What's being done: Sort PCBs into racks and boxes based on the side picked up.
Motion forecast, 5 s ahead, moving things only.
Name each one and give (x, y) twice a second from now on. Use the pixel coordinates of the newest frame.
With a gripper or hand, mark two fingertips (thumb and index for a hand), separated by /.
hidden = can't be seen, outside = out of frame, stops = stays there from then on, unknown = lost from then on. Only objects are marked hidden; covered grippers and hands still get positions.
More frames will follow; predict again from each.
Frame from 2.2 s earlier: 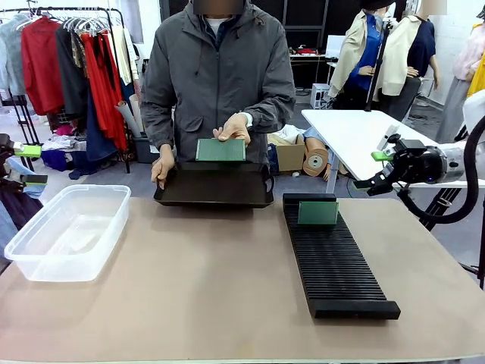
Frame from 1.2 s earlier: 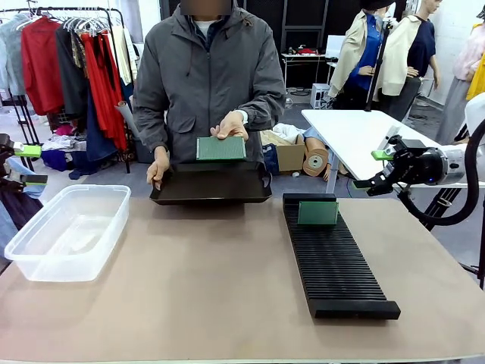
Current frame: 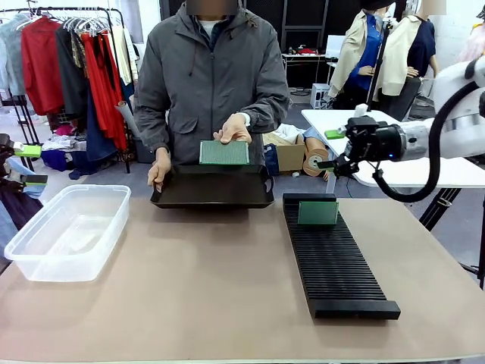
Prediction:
hand on the right: (224, 141)/(215, 136) (225, 143)/(217, 137) (227, 144)/(220, 138) (227, 146)/(220, 140) (226, 148)/(218, 142) (225, 149)/(217, 143) (224, 149)/(216, 143) (223, 146)/(215, 140) (222, 142)/(215, 137) (224, 143)/(216, 140) (242, 160)/(243, 161)
robot's right gripper: (319, 166)/(326, 137) (292, 162)/(295, 135) (273, 161)/(273, 134) (262, 163)/(262, 137) (248, 166)/(250, 140) (241, 164)/(243, 139) (239, 164)/(240, 143) (235, 159)/(235, 150) (233, 154)/(233, 153) stops

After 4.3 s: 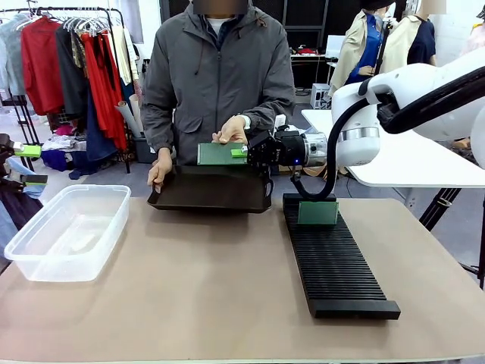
green circuit board: (221, 154) (222, 154) (222, 154) (222, 154) (222, 154) (226, 152) (238, 151) (263, 159) (295, 172) (311, 189) (323, 207)
hand on the right: (222, 142)/(214, 138) (227, 144)/(221, 143) (260, 176)/(267, 180) (266, 178)/(269, 185) (266, 179)/(266, 190) (266, 179)/(261, 189) (266, 180)/(260, 189) (268, 180)/(263, 189) (271, 180)/(266, 189) stops
robot's right gripper: (232, 155)/(232, 154) (233, 155)/(233, 155) (233, 155)/(233, 155) (233, 155)/(233, 155) (233, 155)/(233, 155) (234, 155)/(234, 154) (248, 151)/(248, 151) (277, 157)/(277, 156) (307, 175)/(308, 175) (331, 188)/(332, 188) (335, 207)/(335, 207)

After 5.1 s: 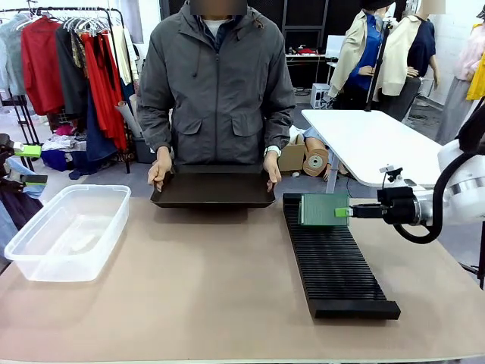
green circuit board: (325, 210) (329, 219) (332, 228) (330, 236) stops
robot's right gripper: (335, 211)/(335, 211) (337, 222)/(337, 222) (340, 232)/(340, 232) (338, 240)/(339, 240) stops

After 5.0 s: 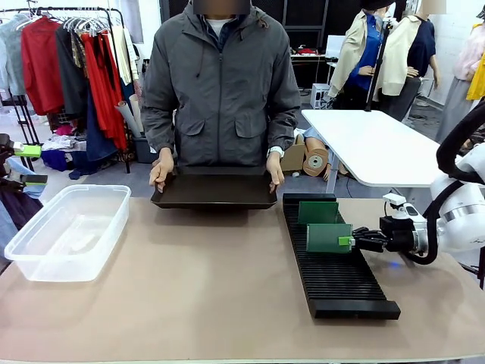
robot's right gripper: (338, 240)/(338, 241) (338, 240)/(338, 241) (337, 241)/(337, 241) (338, 241)/(338, 241) (338, 241)/(338, 241) (337, 242)/(337, 242) (337, 242)/(337, 243) (337, 243)/(337, 243) (336, 243)/(337, 244) (337, 238)/(341, 247) (340, 236)/(347, 248)

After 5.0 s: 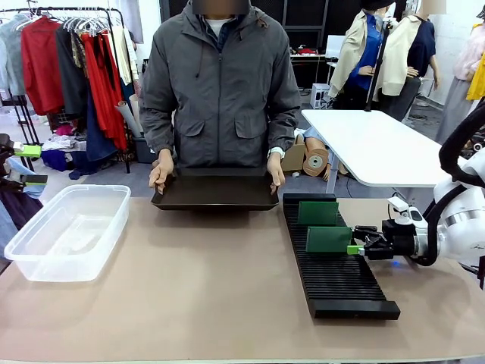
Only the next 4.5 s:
robot's right gripper: (340, 236)/(347, 248) (340, 236)/(347, 249) (340, 236)/(347, 249) (340, 236)/(347, 249) (342, 225)/(350, 238) (350, 204)/(361, 213) (365, 207)/(383, 200) (364, 204)/(379, 184) (361, 192)/(372, 168) (359, 189)/(372, 163)

